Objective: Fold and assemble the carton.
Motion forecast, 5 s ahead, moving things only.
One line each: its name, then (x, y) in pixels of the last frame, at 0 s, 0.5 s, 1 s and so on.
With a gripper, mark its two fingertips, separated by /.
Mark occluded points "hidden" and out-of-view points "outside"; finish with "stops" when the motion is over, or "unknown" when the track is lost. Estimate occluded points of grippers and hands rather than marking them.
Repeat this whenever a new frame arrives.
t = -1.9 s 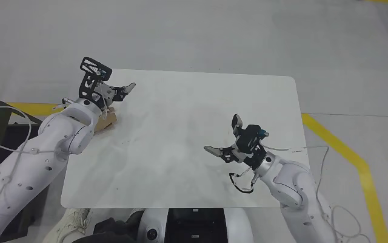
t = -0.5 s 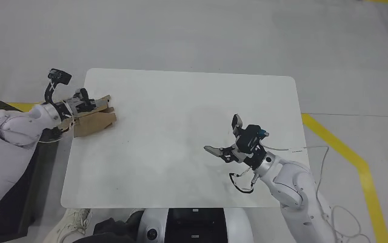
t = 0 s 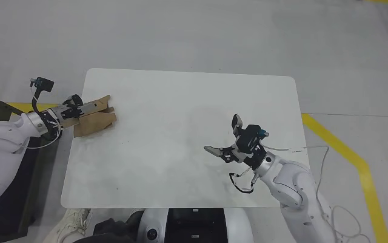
brown cardboard carton: (90, 117) (90, 117) (90, 117) (90, 117) (90, 117) (90, 117) (91, 114) (89, 110) (83, 101) (106, 99) (136, 114)
robot's left gripper: (81, 100)/(96, 106) (81, 101)/(96, 106) (64, 114)/(65, 104) (51, 120)/(51, 102) (56, 127)/(58, 104) (63, 129)/(66, 107) (67, 123)/(66, 106) (66, 110)/(66, 110) (55, 96)/(55, 96) (79, 81)/(79, 80) (118, 89)/(118, 89)

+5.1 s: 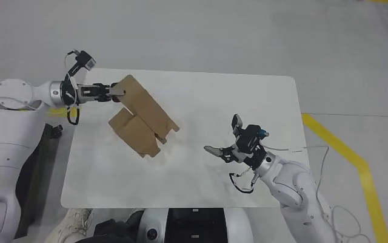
brown cardboard carton: (142, 118) (159, 118) (159, 118) (159, 117) (159, 117) (159, 117) (159, 117) (163, 113) (167, 107) (172, 101) (173, 100)
robot's left gripper: (126, 92)/(126, 92) (147, 90)/(147, 90) (148, 89)/(148, 89) (148, 89)/(148, 89) (148, 89)/(148, 89) (148, 89)/(148, 89) (148, 89)/(148, 89) (148, 89)/(148, 89) (151, 83)/(151, 83) (157, 73)/(157, 73) (159, 73)/(159, 73)
robot's right gripper: (203, 150)/(229, 118) (203, 150)/(229, 118) (203, 150)/(229, 118) (203, 150)/(229, 118) (203, 150)/(229, 118) (203, 150)/(229, 118) (203, 150)/(229, 118) (203, 150)/(229, 118) (197, 162)/(216, 127) (189, 175)/(191, 145) (184, 159)/(182, 139)

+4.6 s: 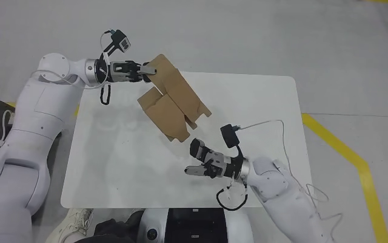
brown cardboard carton: (173, 100) (173, 100) (174, 101) (172, 104) (170, 105) (173, 106) (171, 108) (168, 108) (166, 106) (170, 106) (179, 110)
robot's left gripper: (157, 72)/(157, 72) (159, 74)/(159, 73) (159, 76)/(159, 75) (157, 78)/(157, 78) (151, 85)/(151, 85) (146, 90)/(146, 90) (148, 89)/(148, 89) (146, 87)/(146, 87) (145, 87)/(145, 87) (146, 88)/(146, 88) (140, 89)/(139, 87)
robot's right gripper: (187, 172)/(188, 146) (184, 156)/(181, 139) (184, 148)/(181, 137) (178, 139)/(178, 139) (184, 135)/(184, 135) (194, 126)/(194, 126) (189, 128)/(188, 126) (183, 129)/(182, 126) (178, 128)/(178, 126) (181, 122)/(181, 121) (185, 121)/(185, 121)

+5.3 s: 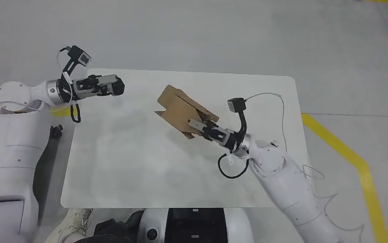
brown cardboard carton: (184, 112) (186, 118) (187, 120) (183, 122) (178, 127) (174, 128) (172, 125) (170, 122) (166, 112) (165, 113) (165, 118)
robot's left gripper: (124, 86)/(115, 78) (141, 104)/(134, 103) (145, 105)/(138, 104) (159, 116)/(150, 109) (164, 121)/(158, 114) (168, 125)/(157, 115) (171, 126)/(167, 122) (171, 124)/(171, 124) (162, 111)/(162, 110) (164, 117)/(164, 117) (164, 119)/(164, 119)
robot's right gripper: (188, 121)/(188, 120) (189, 127)/(189, 126) (189, 126)/(189, 126) (189, 123)/(189, 124) (183, 133)/(183, 133) (182, 130)/(182, 130) (185, 128)/(185, 128) (183, 129)/(183, 129) (212, 114)/(194, 122) (219, 114)/(193, 126) (220, 118)/(191, 126)

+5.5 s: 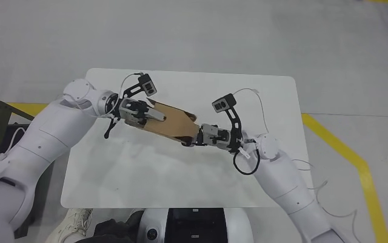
brown cardboard carton: (166, 122) (167, 123) (168, 122) (168, 124) (167, 124) (166, 124) (166, 121) (165, 115) (164, 113) (165, 117) (166, 117)
robot's left gripper: (167, 120)/(166, 119) (170, 122)/(170, 122) (170, 120)/(170, 120) (170, 122)/(170, 122) (167, 117)/(167, 117) (168, 121)/(168, 120) (167, 118)/(167, 118) (167, 114)/(166, 114) (161, 112)/(160, 111) (161, 112)/(160, 112) (164, 110)/(164, 110)
robot's right gripper: (205, 127)/(180, 134) (205, 130)/(177, 135) (209, 127)/(178, 133) (206, 126)/(176, 130) (221, 125)/(185, 127) (223, 128)/(184, 129) (226, 139)/(181, 143) (233, 131)/(188, 134) (211, 117)/(189, 128) (194, 122)/(177, 131) (183, 126)/(173, 131)

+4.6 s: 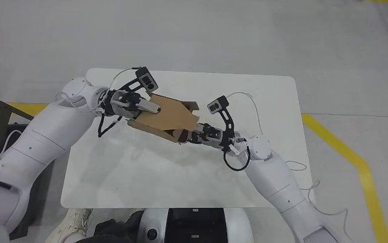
robot's right gripper: (189, 123)/(175, 131) (183, 126)/(173, 131) (178, 124)/(172, 129) (173, 126)/(173, 126) (176, 123)/(173, 125) (185, 118)/(177, 124) (188, 115)/(179, 121) (184, 118)/(181, 121) (177, 120)/(175, 123) (169, 122)/(168, 125) (168, 123)/(168, 123)

